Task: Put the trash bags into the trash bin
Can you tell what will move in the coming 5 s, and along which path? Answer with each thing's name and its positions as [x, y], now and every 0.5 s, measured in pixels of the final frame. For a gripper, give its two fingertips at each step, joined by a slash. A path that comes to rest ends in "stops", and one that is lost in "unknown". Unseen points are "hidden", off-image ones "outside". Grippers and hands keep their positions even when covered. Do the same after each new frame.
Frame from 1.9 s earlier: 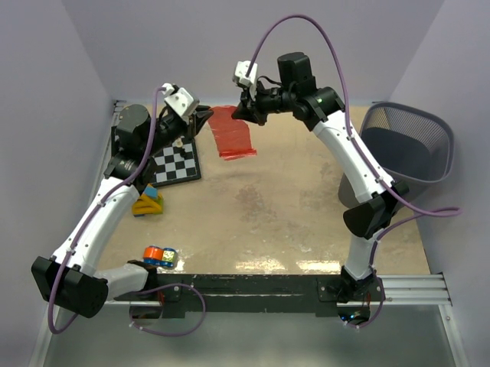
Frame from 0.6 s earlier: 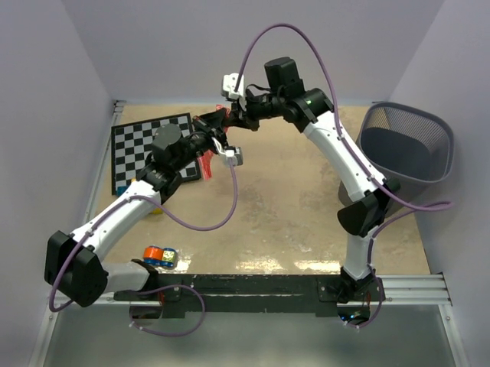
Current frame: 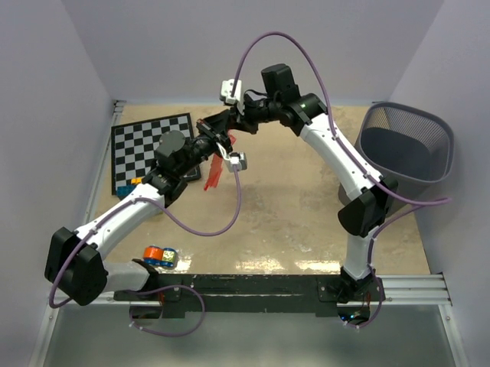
red plastic trash bag: [220, 155] [240, 141] [226, 153] [244, 151] [248, 144] [236, 144] [228, 146] [234, 148] [229, 132] [233, 139] [226, 154]
robot's right gripper: [225, 127]/[225, 127] [225, 131]/[225, 131] [228, 120]/[228, 120] [229, 113]/[229, 113] [223, 121]/[223, 121] [224, 119]/[224, 119] [226, 113]/[226, 113] [222, 121]/[222, 121] [223, 126]/[223, 126] [229, 109]/[229, 109] [223, 121]/[223, 121]

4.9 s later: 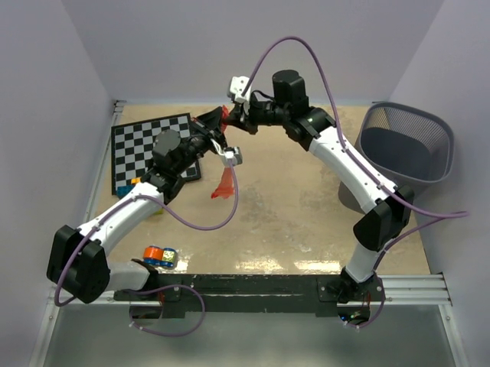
red plastic trash bag: [224, 159] [235, 132] [234, 135] [234, 138] [231, 141] [216, 148] [217, 156] [219, 149] [218, 146] stops
robot's left gripper: [223, 109]/[223, 109] [224, 110]/[224, 110] [225, 121]/[225, 121] [220, 116]/[220, 116] [213, 116]/[213, 116] [212, 123]/[212, 123] [212, 121]/[212, 121] [213, 119]/[213, 119] [212, 118]/[212, 118] [206, 109]/[206, 109] [207, 105]/[207, 105]
robot's right gripper: [223, 121]/[223, 121] [222, 122]/[222, 122] [223, 110]/[223, 110] [221, 122]/[221, 122] [240, 118]/[243, 104] [245, 109]/[248, 93] [220, 131]/[220, 115] [217, 127]/[217, 114] [213, 119]/[213, 119] [215, 121]/[215, 108] [207, 123]/[207, 115]

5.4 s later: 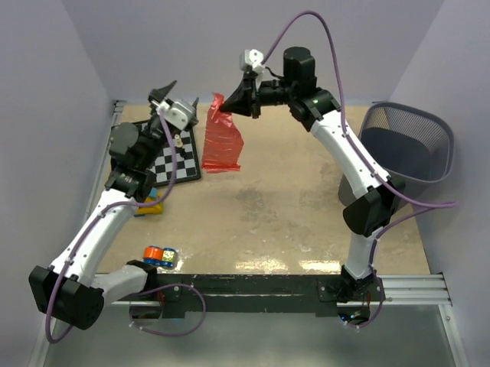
red plastic trash bag: [222, 138] [225, 140] [224, 147] [220, 150] [221, 153] [229, 142] [231, 141] [227, 153] [229, 149] [223, 153] [227, 145]
robot's left gripper: [178, 82]/[198, 98] [205, 108]/[205, 109] [218, 109]/[219, 112] [222, 108]/[223, 111] [223, 114]/[223, 114] [219, 123]/[219, 123] [207, 113]/[211, 121] [216, 117]/[218, 123] [218, 123]/[219, 130] [224, 126]/[224, 126] [219, 121]/[219, 121]
robot's right gripper: [220, 108]/[220, 108] [222, 117]/[222, 117] [221, 118]/[221, 118] [219, 120]/[218, 120] [218, 121]/[218, 121] [224, 117]/[224, 117] [221, 126]/[221, 126] [217, 125]/[217, 125] [217, 128]/[217, 127] [219, 127]/[219, 127] [231, 118]/[231, 118]

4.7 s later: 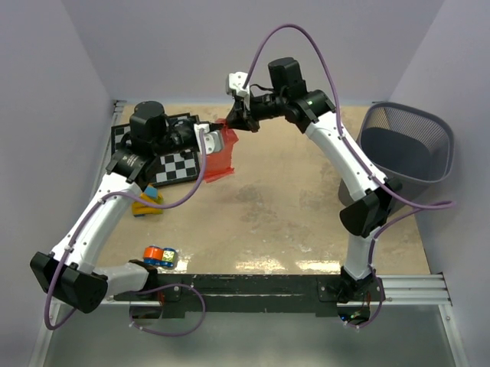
red plastic trash bag: [220, 153] [231, 140] [223, 147] [223, 150] [224, 150] [228, 149] [225, 148] [221, 148] [216, 148] [231, 149] [242, 128]
robot's left gripper: [224, 125]/[224, 125] [221, 123]/[221, 123] [223, 117]/[225, 120] [225, 119]/[225, 119] [225, 122]/[225, 122] [224, 120]/[224, 120] [223, 120]/[223, 120] [223, 119]/[223, 119] [221, 119]/[221, 119] [220, 119]/[220, 119] [226, 114]/[230, 120]
robot's right gripper: [222, 125]/[222, 125] [231, 116]/[231, 116] [224, 122]/[224, 122] [225, 125]/[225, 116] [220, 126]/[220, 118] [224, 121]/[225, 113] [225, 119]/[226, 111] [222, 119]/[222, 117] [229, 111]/[229, 111] [242, 112]/[242, 112] [245, 104]/[245, 104]

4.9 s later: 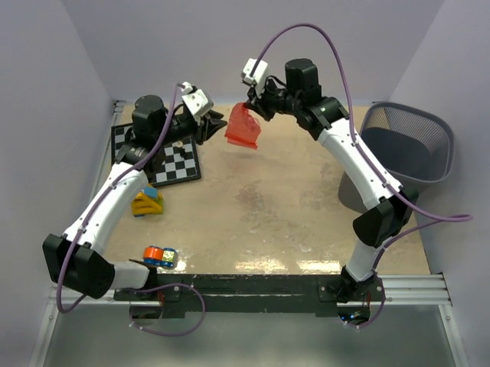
red plastic trash bag: [243, 127] [238, 134] [240, 140] [239, 144] [232, 145] [233, 144] [228, 140] [227, 135] [238, 130] [244, 128] [248, 126]
robot's left gripper: [223, 116]/[227, 121] [235, 108]/[239, 112] [239, 113]/[239, 113] [233, 108]/[233, 108] [232, 109]/[232, 109] [231, 108]/[231, 108] [229, 108]/[229, 108] [223, 111]/[227, 113] [230, 108]/[241, 112] [235, 102]/[244, 104] [239, 108]/[239, 108]
robot's right gripper: [246, 104]/[246, 104] [242, 105]/[242, 105] [243, 104]/[243, 104] [241, 108]/[248, 101] [232, 113]/[240, 106] [227, 118]/[232, 114] [233, 112]/[233, 112] [240, 108]/[240, 108] [248, 99]/[248, 99] [248, 101]/[248, 101] [248, 104]/[248, 104]

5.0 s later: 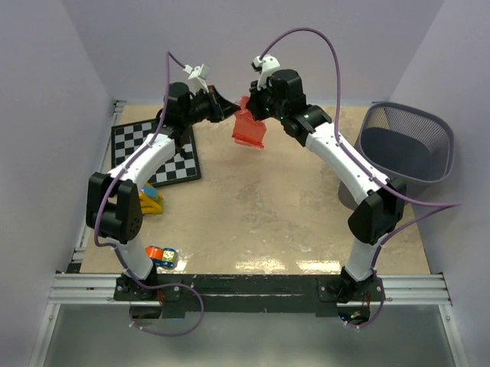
red plastic trash bag: [249, 126] [239, 138] [232, 128] [242, 123] [244, 134] [242, 137] [242, 138] [232, 135] [227, 138] [228, 135] [233, 132]
robot's left gripper: [239, 107]/[239, 107] [238, 109]/[238, 109] [234, 111]/[234, 111] [230, 117]/[230, 117] [234, 111]/[240, 114] [234, 108]/[241, 109] [236, 113]/[236, 113] [229, 110]/[229, 110] [229, 111]/[229, 111] [226, 115]/[226, 115] [218, 109]/[228, 115]
robot's right gripper: [248, 105]/[248, 105] [239, 113]/[242, 112] [248, 112]/[248, 112] [256, 112]/[256, 112] [252, 113]/[252, 113] [243, 116]/[243, 116] [250, 122]/[250, 122] [247, 125]/[261, 119] [237, 117]/[253, 112] [241, 120]/[248, 119] [244, 118]/[244, 118]

